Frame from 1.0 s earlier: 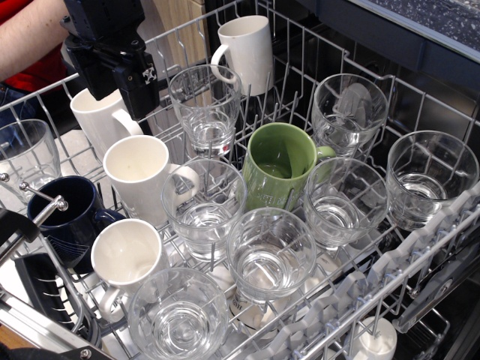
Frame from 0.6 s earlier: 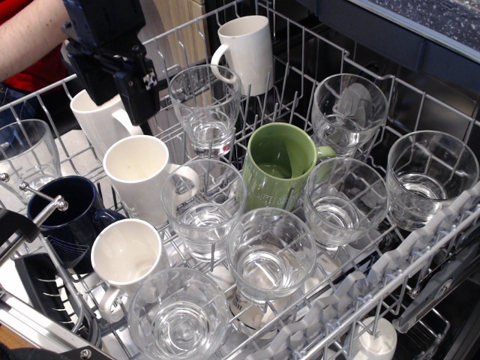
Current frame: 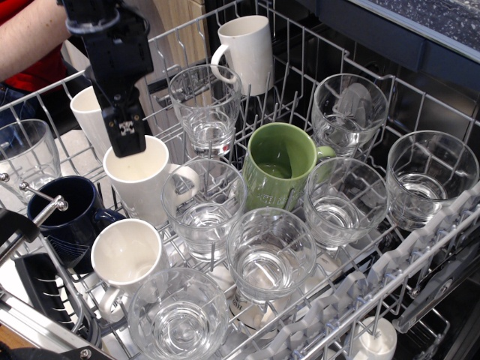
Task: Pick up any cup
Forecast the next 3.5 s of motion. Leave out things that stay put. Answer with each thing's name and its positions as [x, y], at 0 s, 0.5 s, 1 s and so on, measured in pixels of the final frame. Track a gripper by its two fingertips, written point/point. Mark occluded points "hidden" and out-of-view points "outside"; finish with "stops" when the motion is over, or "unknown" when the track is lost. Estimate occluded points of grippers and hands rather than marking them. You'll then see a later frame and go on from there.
white ceramic mug: [131, 265] [131, 265] [131, 265] [131, 266] [132, 266] [131, 256] [134, 223] [133, 178]
black robot gripper: [130, 154]/[122, 124] [126, 194]/[126, 159] [122, 224]/[127, 187] [125, 256]/[132, 221] [132, 250]/[135, 237] [128, 239]/[131, 228] [128, 202]/[131, 191] [125, 155]/[127, 146]

